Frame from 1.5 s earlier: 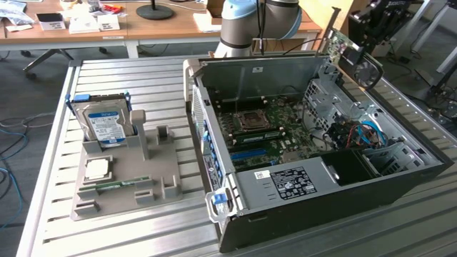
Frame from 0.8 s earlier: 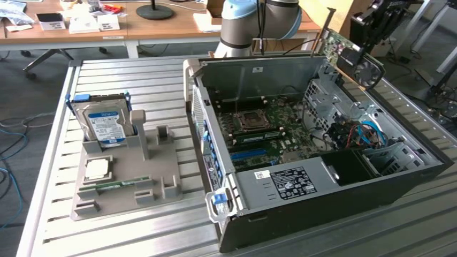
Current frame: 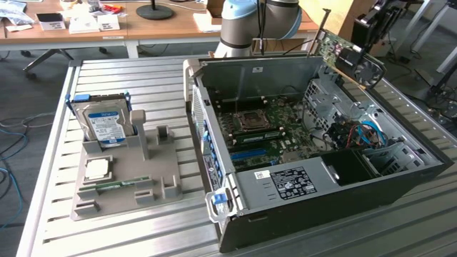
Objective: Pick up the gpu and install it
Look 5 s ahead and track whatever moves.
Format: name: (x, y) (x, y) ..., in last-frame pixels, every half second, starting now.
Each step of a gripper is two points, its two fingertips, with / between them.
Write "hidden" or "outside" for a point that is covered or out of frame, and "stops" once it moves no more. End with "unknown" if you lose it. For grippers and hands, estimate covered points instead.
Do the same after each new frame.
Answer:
green graphics card with black fan: (349, 58) (348, 58) (347, 58) (346, 58) (344, 58) (343, 58) (342, 59) (340, 59) stops

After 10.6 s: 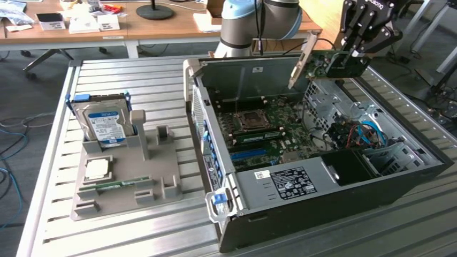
green graphics card with black fan: (330, 64) (328, 64) (325, 64) (321, 64) (317, 65) (313, 65) (312, 65) (310, 66) (307, 67) (303, 69) (303, 70)
gripper: (342, 58)/(347, 63) (340, 59)/(345, 64) (338, 59)/(342, 64) (334, 59)/(338, 64) (330, 59)/(334, 65) (325, 60)/(329, 65) (323, 60)/(327, 65) (321, 60)/(325, 65) (318, 62)/(322, 67) (316, 65)/(320, 70) (316, 65)/(320, 70)

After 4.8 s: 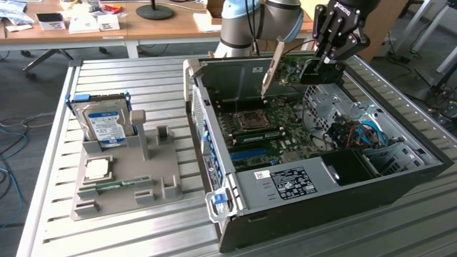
green graphics card with black fan: (303, 70) (303, 71) (303, 73) (302, 75) (301, 76) (301, 76) (301, 76) (300, 78) (298, 80) (296, 83) (295, 85)
gripper: (316, 65)/(320, 70) (316, 65)/(320, 70) (315, 67)/(319, 73) (314, 70)/(318, 75) (313, 71)/(317, 76) (314, 71)/(317, 76) (313, 71)/(317, 76) (311, 72)/(315, 78) (310, 75)/(313, 80) (307, 78)/(311, 83) (304, 81)/(308, 86)

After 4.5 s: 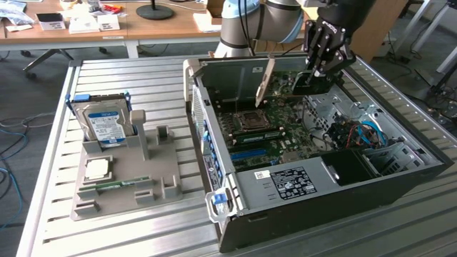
green graphics card with black fan: (296, 83) (295, 85) (293, 87) (292, 88) (291, 90) (290, 91) (290, 92) (290, 93) (289, 94) (288, 98) (286, 101)
gripper: (307, 78)/(311, 83) (304, 81)/(308, 86) (303, 82)/(307, 87) (303, 82)/(307, 87) (302, 84)/(306, 90) (301, 86)/(305, 91) (301, 87)/(305, 92) (301, 87)/(304, 93) (300, 89)/(304, 94) (299, 91)/(303, 97) (297, 95)/(301, 101)

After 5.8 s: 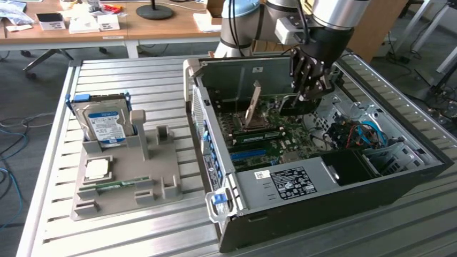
green graphics card with black fan: (283, 105) (280, 109) (278, 112) (276, 115) (274, 118) (272, 120) (271, 122) (270, 123) (269, 124) stops
gripper: (294, 100)/(297, 106) (291, 104)/(294, 110) (289, 108)/(292, 114) (286, 111)/(289, 117) (286, 112)/(289, 117) (284, 114)/(287, 119) (282, 116)/(285, 122) (281, 117)/(284, 123) (281, 117)/(284, 123) (279, 119)/(281, 124) (277, 121)/(280, 127)

